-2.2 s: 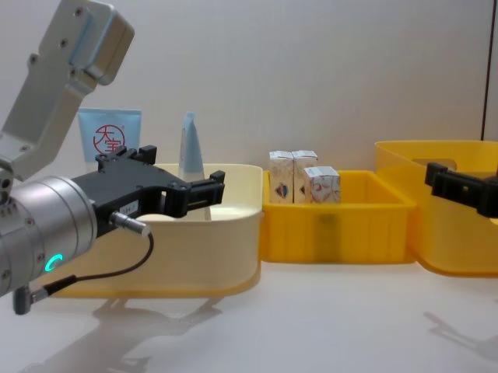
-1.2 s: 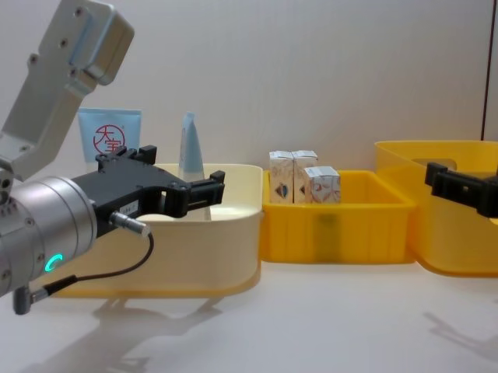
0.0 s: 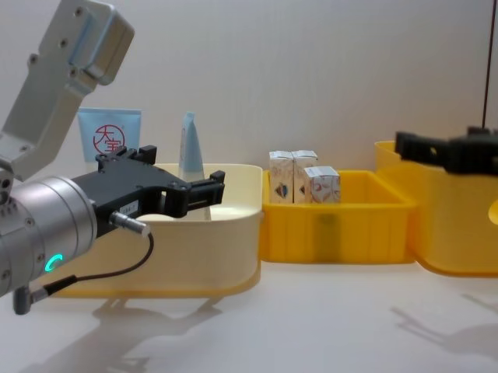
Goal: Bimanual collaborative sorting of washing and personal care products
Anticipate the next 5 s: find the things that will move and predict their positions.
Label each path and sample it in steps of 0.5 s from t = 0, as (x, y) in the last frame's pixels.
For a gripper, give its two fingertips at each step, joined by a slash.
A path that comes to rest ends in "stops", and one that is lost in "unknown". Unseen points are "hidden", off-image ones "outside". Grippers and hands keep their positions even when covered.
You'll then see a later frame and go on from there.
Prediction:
patterned soap box: (322, 210) (322, 210) (322, 210) (322, 210) (322, 210) (322, 210) (322, 210) (321, 209) (317, 206) (320, 182) (331, 131)
right gripper: (398, 144)/(471, 138) (368, 120)/(437, 113) (344, 132)/(410, 126) (321, 154)/(386, 148) (303, 170)/(367, 165) (293, 180)/(355, 174) (286, 183)/(346, 177) (285, 183)/(335, 178) (291, 178)/(324, 175) (298, 153)/(326, 151) (310, 106)/(339, 103)

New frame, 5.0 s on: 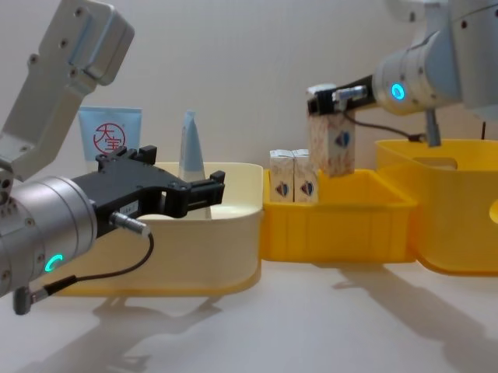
patterned soap box: (331, 131) (379, 64) (413, 75) (440, 84) hidden hidden hidden hidden hidden hidden hidden
left gripper: (150, 155)/(220, 187) (150, 155)/(220, 187) (150, 155)/(220, 187) (150, 155)/(220, 187) (151, 151)/(221, 183) (159, 134)/(227, 165) (183, 122)/(247, 153) (182, 126)/(243, 156) (179, 123)/(239, 152) (179, 132)/(235, 161) (169, 145)/(223, 173)
right gripper: (310, 106)/(339, 103) (359, 44)/(389, 41) (394, 55)/(424, 52) (415, 72)/(450, 69) (383, 110)/(440, 108) (365, 127)/(423, 126) (360, 133)/(416, 132) stops

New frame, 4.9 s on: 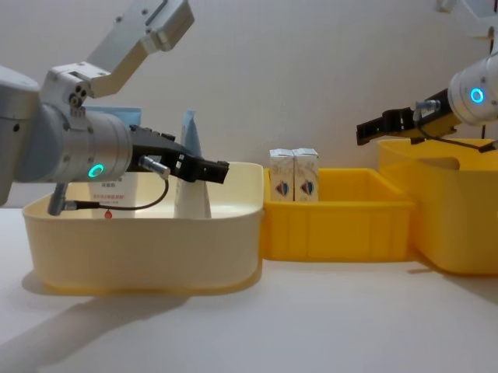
blue and white facial cleanser tube: (192, 183) (192, 183) (192, 183) (191, 183) (186, 182) (184, 182) (184, 182) (183, 182) (182, 174) (179, 126) (186, 54)
left gripper: (170, 144)/(224, 173) (165, 148)/(219, 176) (167, 153)/(220, 181) (169, 159)/(218, 186) (175, 165)/(212, 184) (186, 171)/(206, 180) (189, 173)/(203, 179) (189, 173)/(203, 179) (188, 164)/(201, 170) (186, 114)/(199, 120) (192, 41)/(205, 45)

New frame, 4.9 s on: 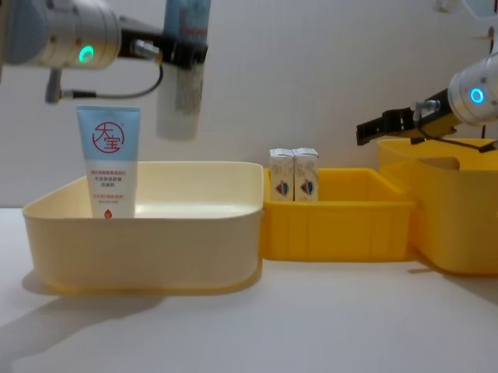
blue and white facial cleanser tube: (184, 64) (197, 16) (207, 7) (215, 8) (216, 11) (217, 15) (218, 19) (219, 21) (219, 22) (217, 23) (215, 24)
left gripper: (191, 50)/(204, 54) (198, 8)/(212, 9) (207, 0)/(221, 0) (216, 0)/(230, 0) stops
right gripper: (359, 135)/(415, 134) (349, 122)/(401, 115) (330, 104)/(378, 91) (306, 90)/(351, 70) (274, 90)/(314, 73) (235, 73)/(276, 58) (216, 65)/(255, 51) (209, 68)/(244, 53) (193, 68)/(229, 54) (186, 71)/(220, 58) (184, 73)/(208, 63)

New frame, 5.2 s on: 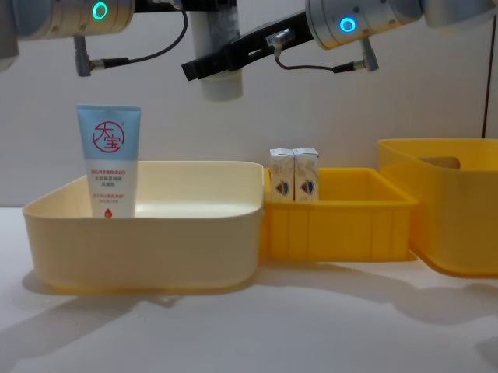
blue and white facial cleanser tube: (215, 24) (215, 24) (215, 24) (220, 26) (251, 29) (310, 32) (369, 35) (404, 37) hidden hidden hidden
left gripper: (219, 1)/(233, 2) (219, 1)/(233, 2) (216, 1)/(236, 1) (205, 1)/(246, 0) (196, 1)/(253, 0) stops
right gripper: (184, 72)/(202, 64) (186, 71)/(200, 65) (187, 71)/(199, 65) (193, 72)/(206, 67) (227, 75)/(241, 69) (287, 77)/(303, 71) (348, 79)/(366, 73) (384, 80)/(404, 75) outside outside outside

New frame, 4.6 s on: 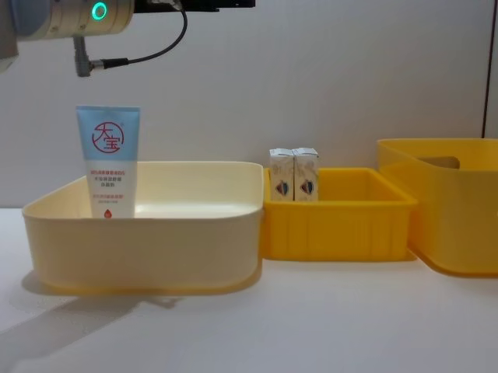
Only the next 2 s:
right gripper: outside outside (473, 108)/(492, 101) (468, 123)/(496, 117) (463, 135)/(496, 129)

